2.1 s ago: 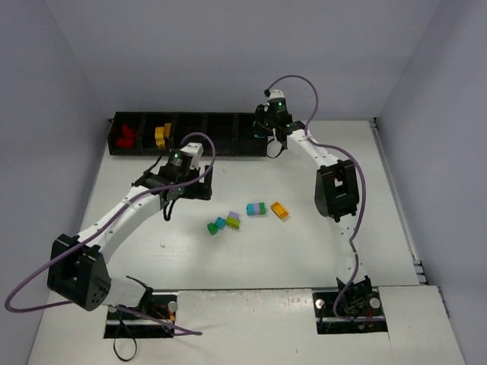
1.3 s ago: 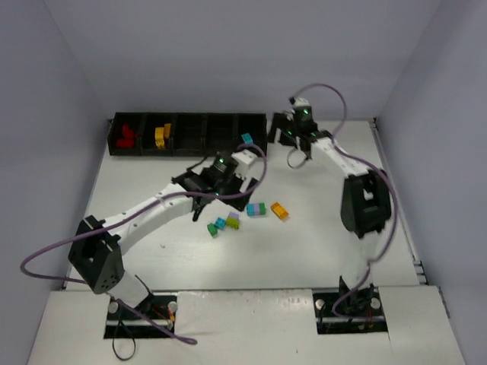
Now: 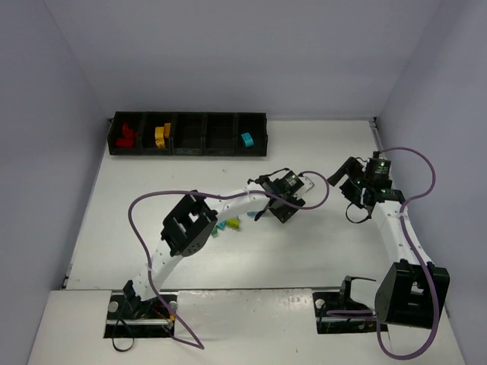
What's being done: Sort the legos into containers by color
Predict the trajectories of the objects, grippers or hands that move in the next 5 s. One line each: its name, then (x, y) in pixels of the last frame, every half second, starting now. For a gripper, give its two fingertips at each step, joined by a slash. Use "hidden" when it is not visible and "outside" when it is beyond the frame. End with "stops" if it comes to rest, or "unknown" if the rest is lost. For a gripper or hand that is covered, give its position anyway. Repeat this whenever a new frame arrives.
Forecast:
small green brick: (212, 228) (212, 228) (212, 228) (212, 228) (212, 228) (212, 228) (212, 228) (211, 226) (209, 222) hidden (226, 142)
robot's left gripper: (276, 208)/(285, 218) (227, 137)/(240, 143) (152, 126)/(165, 124) (152, 119)/(169, 115) (162, 135)/(182, 132) (194, 196)/(213, 202) (205, 220)/(221, 229) (210, 228)/(216, 233) (203, 192)/(208, 194) (214, 135)/(219, 136) (210, 128)/(226, 130)
robot's right gripper: (328, 181)/(344, 194) (326, 180)/(341, 193) (320, 180)/(335, 192) (315, 182)/(330, 193) (305, 180)/(319, 187) (295, 181)/(309, 187) (291, 183)/(304, 188) stops

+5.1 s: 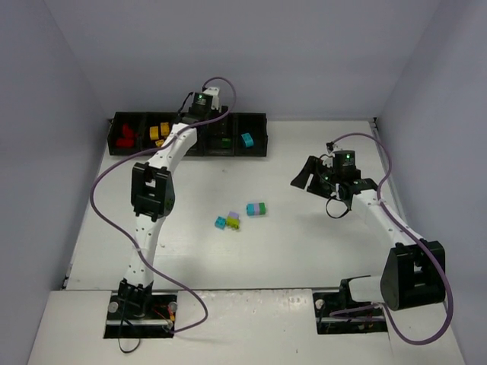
small teal brick: (220, 223) (220, 223) (220, 223) hidden hidden hidden (257, 145) stops
robot's left gripper: (211, 129)/(227, 130) (206, 160)/(222, 163) (211, 216)/(224, 224) (215, 224)/(225, 230) (213, 210)/(217, 212) (240, 127)/(245, 128) (247, 132)/(258, 134) (238, 142)/(252, 145) (227, 188)/(241, 196) (231, 208)/(244, 216) (229, 214)/(239, 220)
robot's right gripper: (292, 183)/(305, 188) (292, 184)/(300, 188) (287, 186)/(298, 190) (287, 188)/(298, 192) (288, 188)/(298, 192) (289, 188)/(299, 191) (289, 188)/(299, 192) (288, 186)/(298, 189) (281, 190)/(292, 192) (278, 191)/(289, 193) (279, 193)/(290, 196)

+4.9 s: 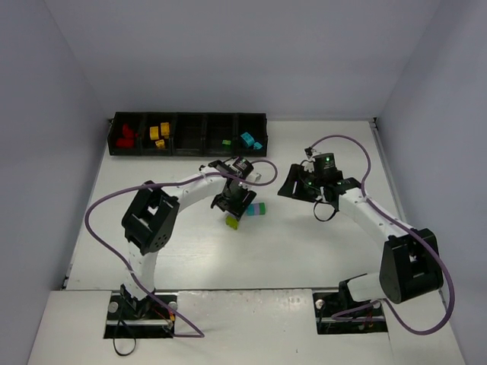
lime green brick: (232, 223) (229, 222) (234, 198) (240, 175) hidden hidden hidden hidden hidden hidden hidden
lavender brick: (234, 216) hidden hidden hidden hidden hidden hidden hidden hidden (195, 144) (196, 144)
robot's left gripper: (229, 213)/(240, 220) (232, 219)/(237, 221) (228, 183)/(233, 182) (242, 176)/(247, 173) (247, 171)/(251, 168) (249, 172)/(252, 169) (245, 171)/(248, 168) (207, 138)/(211, 135) (181, 134)/(196, 130) (171, 146)/(191, 141) (177, 192)/(197, 190)
robot's right gripper: (279, 193)/(290, 196) (279, 194)/(290, 197) (265, 193)/(277, 194) (246, 178)/(259, 175) (240, 178)/(252, 175) (242, 175)/(248, 174) (243, 180)/(249, 179) (250, 194)/(255, 193) (249, 186)/(254, 185) (222, 145)/(227, 143) (211, 135)/(224, 132)

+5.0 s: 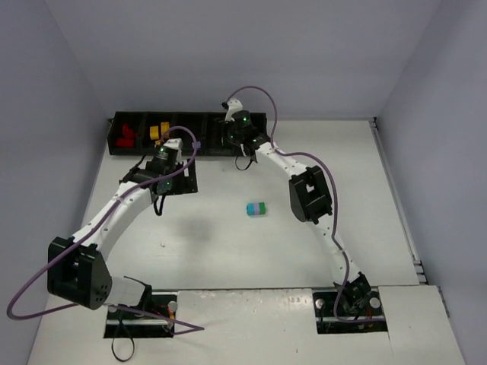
teal square brick: (250, 209) (250, 209) (250, 209) hidden hidden hidden (253, 187) (253, 186) hidden hidden (256, 183)
lavender brick: (256, 208) (256, 208) (256, 208) (256, 208) (256, 208) (257, 199) (258, 186) (259, 186) (258, 185) (259, 184) (266, 180)
green square brick: (263, 208) (263, 208) (263, 208) (263, 208) (263, 208) (263, 199) (263, 185) (264, 185) (264, 185) hidden hidden
robot's left gripper: (175, 190)/(195, 188) (208, 196)/(224, 202) (238, 192)/(248, 203) (248, 205)/(253, 215) (249, 207)/(253, 214) (250, 210)/(252, 214) (252, 187)/(254, 192) stops
robot's right gripper: (212, 135)/(223, 132) (237, 131)/(249, 129) (283, 159)/(295, 159) (286, 171)/(297, 171) (285, 181)/(296, 181) (282, 186)/(293, 186) (264, 180)/(276, 183) (255, 182)/(263, 186) (255, 186)/(259, 187) (260, 183)/(263, 185) (268, 178)/(270, 180)

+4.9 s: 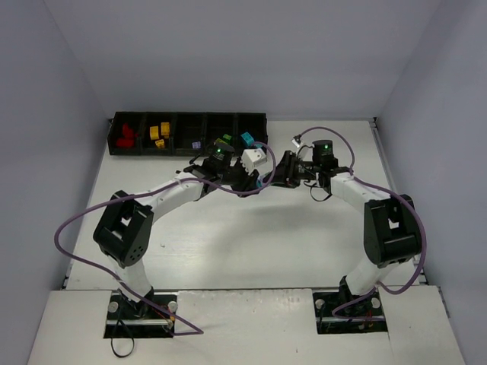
teal square brick: (257, 183) (252, 182) hidden (245, 145) (245, 145) hidden hidden hidden hidden hidden hidden
lavender brick: (263, 182) (273, 175) (279, 174) (282, 174) (278, 171) (269, 166) hidden hidden (257, 170) stops
green square brick: hidden (278, 173) (284, 171) (287, 172) (282, 169) hidden hidden hidden hidden (262, 168) (262, 168)
robot's left gripper: (256, 186)/(259, 190) (249, 182)/(253, 185) (240, 127)/(245, 129) (239, 125)/(253, 130) (240, 140)/(252, 149) (249, 169)/(256, 183) (255, 159)/(263, 173) (260, 162)/(267, 176) (259, 166)/(265, 180) (259, 170)/(262, 178) (260, 171)/(262, 176)
robot's right gripper: (264, 181)/(267, 182) (272, 174)/(275, 176) (280, 171)/(284, 173) (282, 174)/(286, 176) (279, 168)/(282, 171) (268, 166)/(270, 168) (261, 168)/(263, 170) (256, 170)/(259, 172) stops

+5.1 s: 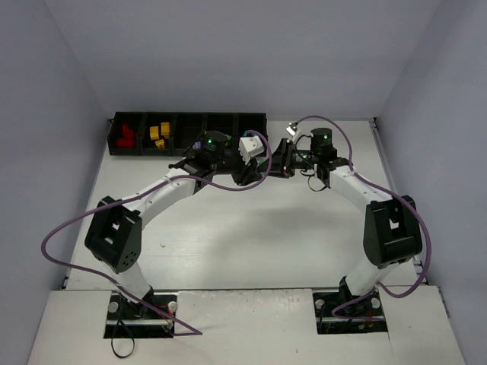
lavender brick: (257, 170) (257, 170) (257, 171) (257, 171) (257, 171) (257, 171) (254, 172) (242, 174) hidden hidden (185, 144)
green square brick: (262, 168) hidden (263, 170) (263, 170) (263, 170) (263, 170) (264, 170) (269, 168) (270, 170) (262, 153) (250, 136)
robot's left gripper: (260, 171)/(262, 176) (261, 170)/(263, 176) (259, 173)/(262, 178) (259, 173)/(261, 178) (259, 173)/(261, 178) (259, 173)/(261, 178) (259, 175)/(261, 180) (245, 181)/(248, 186) (195, 122)/(201, 123) (185, 134)/(201, 136) (171, 135)/(192, 134)
robot's right gripper: (257, 170)/(259, 173) (256, 167)/(262, 172) (260, 166)/(263, 168) (260, 166)/(263, 169) (260, 166)/(263, 169) (260, 167)/(262, 170) (262, 168)/(264, 170) (266, 164)/(269, 166) (268, 167)/(270, 169) (266, 155)/(270, 156) (225, 131)/(229, 130)

